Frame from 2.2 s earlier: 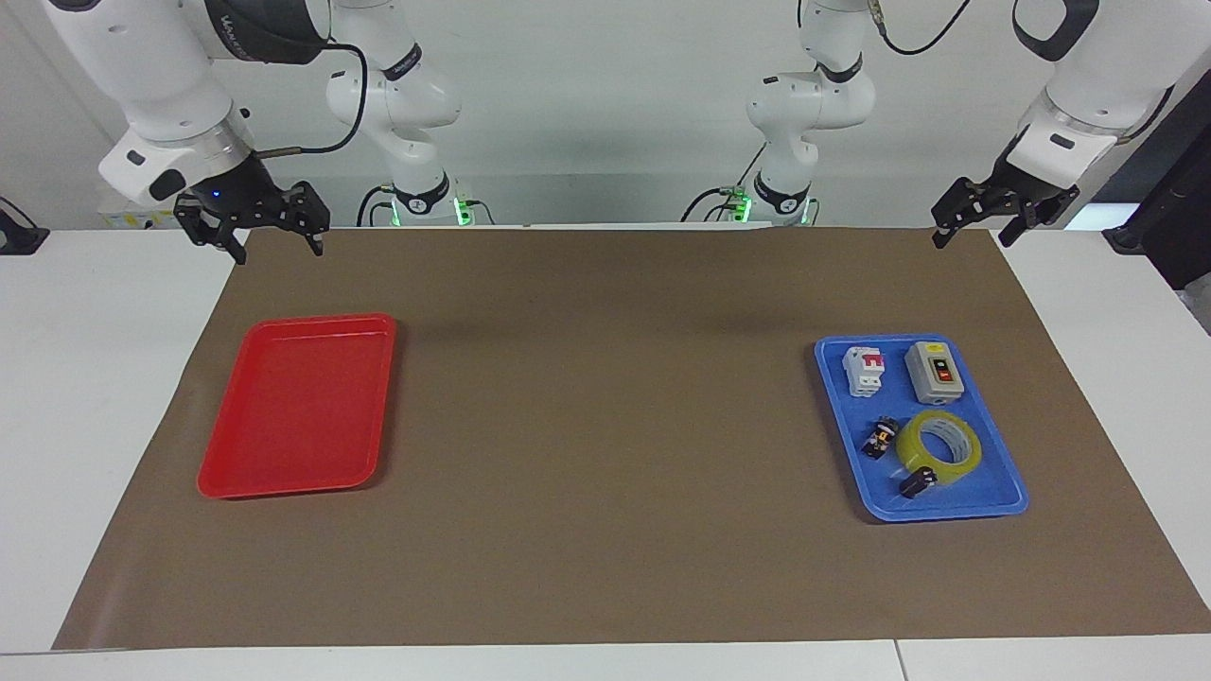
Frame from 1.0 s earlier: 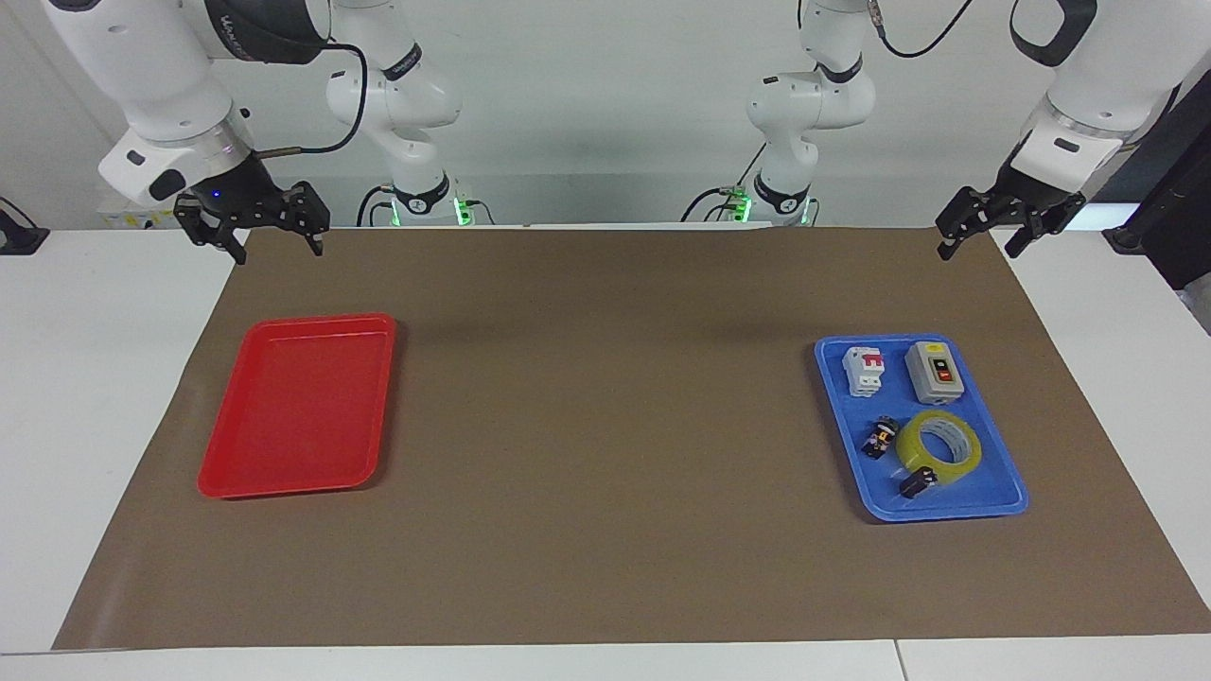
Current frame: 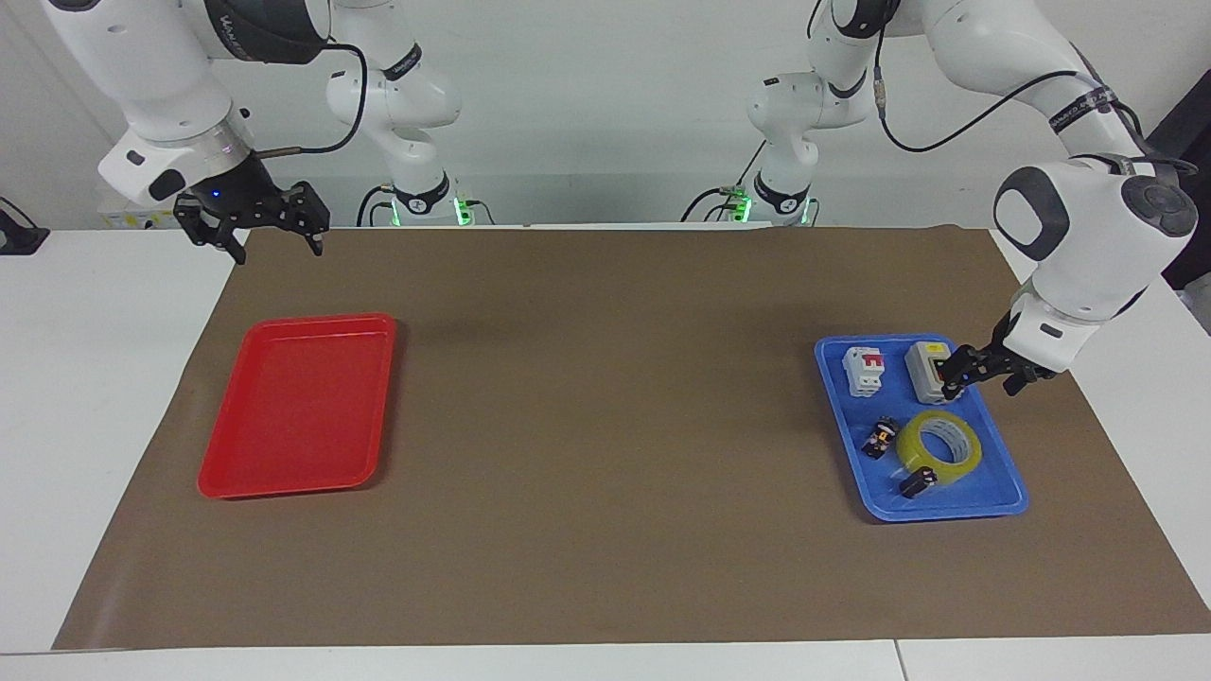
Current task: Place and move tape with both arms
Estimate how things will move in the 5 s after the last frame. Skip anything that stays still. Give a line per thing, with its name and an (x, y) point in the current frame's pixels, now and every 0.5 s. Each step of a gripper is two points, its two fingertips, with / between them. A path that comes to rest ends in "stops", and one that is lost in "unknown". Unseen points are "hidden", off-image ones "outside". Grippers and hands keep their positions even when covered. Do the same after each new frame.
yellow tape roll: (939, 445) (939, 445) (939, 445) (939, 445) (939, 445) (939, 445) (939, 445) (942, 435) (950, 378) (798, 385) (656, 388)
robot's left gripper: (952, 395)/(1009, 390) (965, 398)/(1021, 393) (967, 401)/(1023, 396) (952, 418)/(1005, 413) (946, 440)/(994, 433) (933, 443)/(977, 432) (941, 442)/(963, 435) (956, 437)/(966, 433) (968, 382)/(979, 379) (804, 396)/(815, 393) (671, 390)/(683, 387)

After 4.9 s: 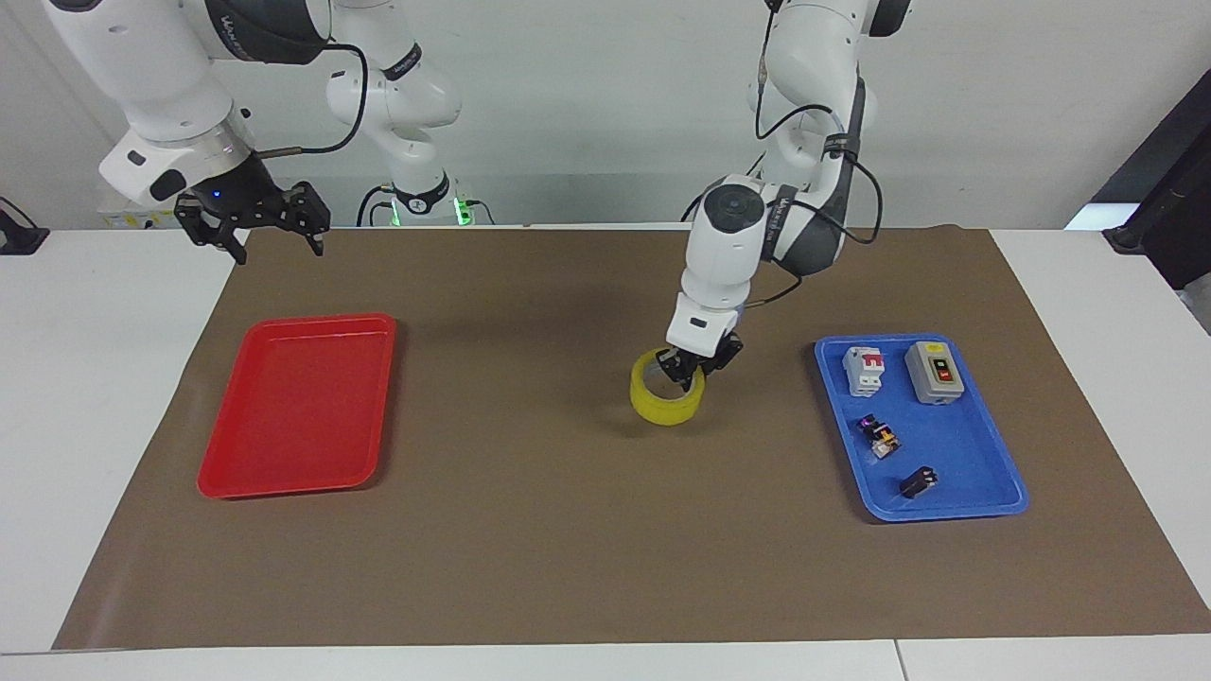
yellow tape roll: (666, 386) (611, 397) (609, 397) (609, 397) (609, 397) (609, 397) (609, 397) (588, 393) (473, 387) (342, 387) (304, 391)
robot's left gripper: (688, 391)/(700, 387) (630, 400)/(642, 398) (619, 403)/(650, 395) (717, 374)/(769, 362) (860, 335)/(915, 327) (943, 276)/(1002, 268) (951, 261)/(1009, 253) stops
robot's right gripper: (244, 258)/(315, 251) (244, 258)/(316, 251) (245, 259)/(316, 251) (327, 277)/(396, 268) (507, 360)/(567, 350) (556, 404)/(607, 395) (557, 405)/(591, 400) (565, 401)/(576, 399) (427, 397)/(441, 395) (283, 396)/(297, 394) (257, 398)/(271, 396)

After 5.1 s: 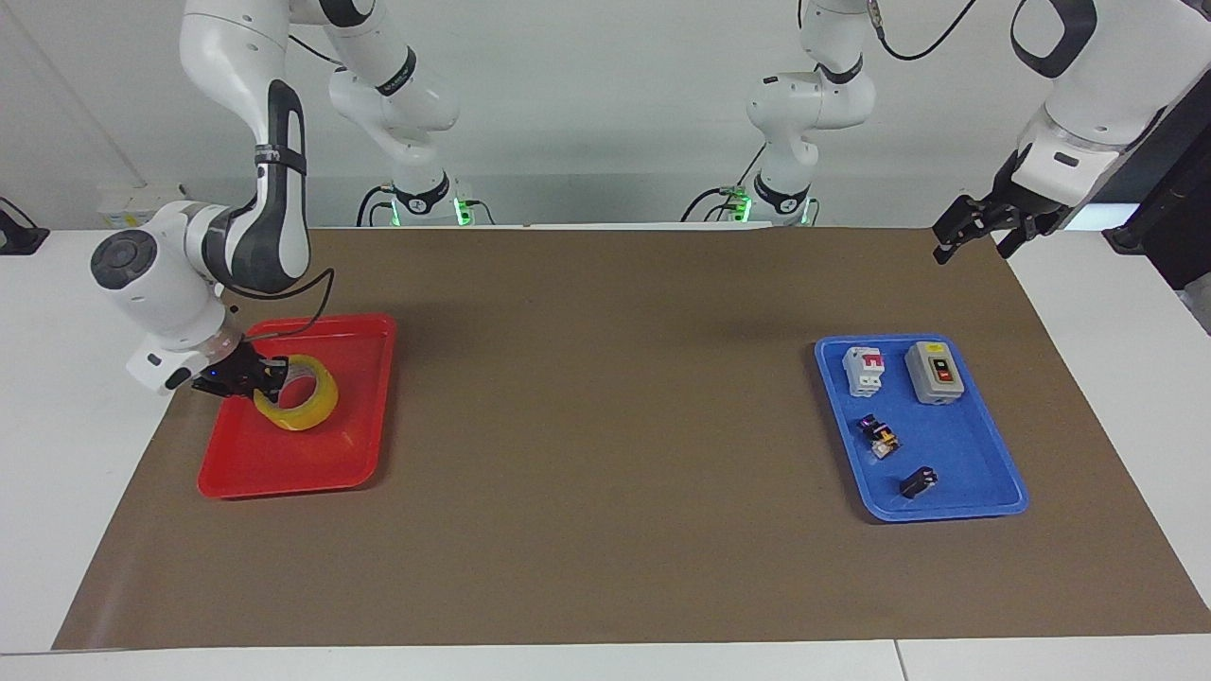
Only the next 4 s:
robot's right gripper: (259, 400)/(272, 398) (269, 404)/(289, 401) (220, 378)/(284, 366) (210, 294)/(282, 283) (210, 235)/(283, 225) (197, 243)/(271, 234) (202, 248)/(276, 238) stops

